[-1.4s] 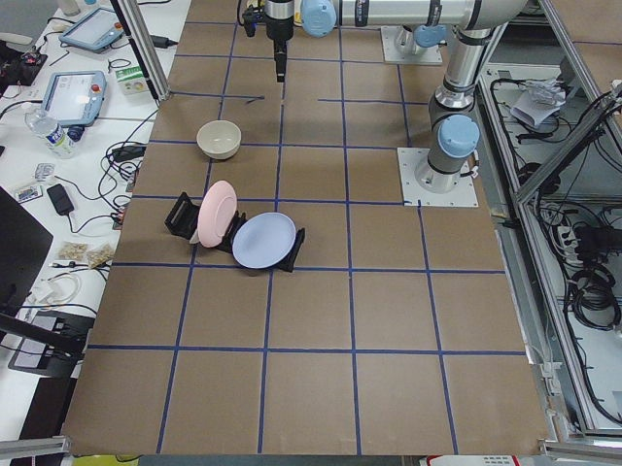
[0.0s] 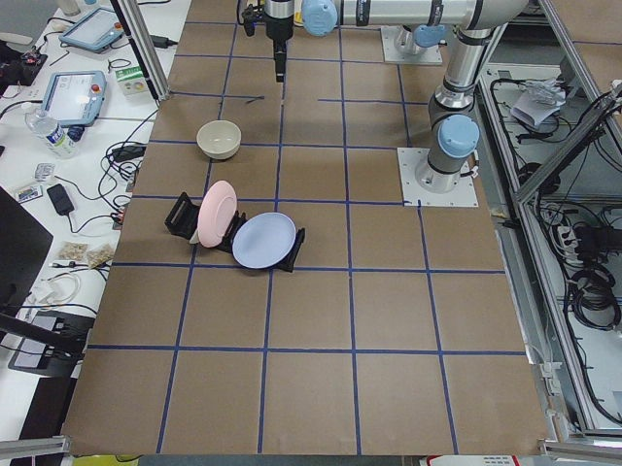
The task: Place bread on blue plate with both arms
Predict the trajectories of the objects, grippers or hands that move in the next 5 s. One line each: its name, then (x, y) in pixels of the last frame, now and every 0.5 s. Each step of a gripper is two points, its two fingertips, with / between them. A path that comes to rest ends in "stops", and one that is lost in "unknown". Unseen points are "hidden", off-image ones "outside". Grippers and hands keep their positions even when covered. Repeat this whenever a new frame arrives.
blue plate: (264, 240) (264, 240) (264, 240) (264, 240) (264, 240) (264, 240) (264, 239) (264, 238) (263, 238) (264, 238) (274, 220)
yellow ridged bread: (310, 17) (310, 17) (310, 17) (310, 17) (310, 17) (310, 17) (309, 14) (307, 7) (305, 1) hidden hidden
robot's left gripper: (280, 82)/(280, 65) (272, 85)/(270, 67) (270, 125)/(260, 107) (287, 187)/(268, 169) (297, 217)/(277, 199) (300, 241)/(279, 224) (286, 262)/(265, 244) (286, 265)/(267, 251) (278, 259)/(274, 256) (282, 258)/(282, 258) (292, 242)/(292, 242)
robot's right gripper: outside outside (297, 0)/outside (304, 16)/(309, 4) (306, 21)/(311, 10) (307, 24)/(312, 13) (310, 25)/(313, 17) (310, 16)/(310, 14) (303, 1)/outside outside (292, 1)/outside

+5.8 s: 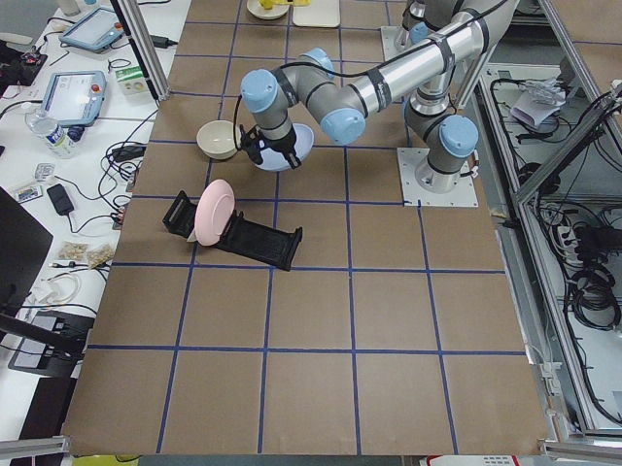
blue plate: (283, 147) (284, 127) (285, 107) (286, 92) stops
yellow ridged bread: (292, 1) (290, 2) (288, 2) (283, 4) (270, 6) (273, 37) (277, 71) (279, 88) stops
robot's left gripper: (295, 164)/(295, 164) (282, 105)/(282, 105) (279, 98)/(279, 98) (285, 109)/(285, 108) (275, 109)/(275, 91) (274, 81)/(276, 63) (277, 69)/(278, 51) (280, 69)/(282, 51) stops
robot's right gripper: (292, 4)/(292, 2) (291, 4)/(291, 2) (290, 4)/(290, 2) (286, 13)/(286, 11) (277, 34)/(277, 33) (273, 69)/(273, 68) (277, 93)/(278, 91) (275, 88)/(279, 77) (277, 49)/(280, 37) (289, 4)/outside (290, 1)/outside

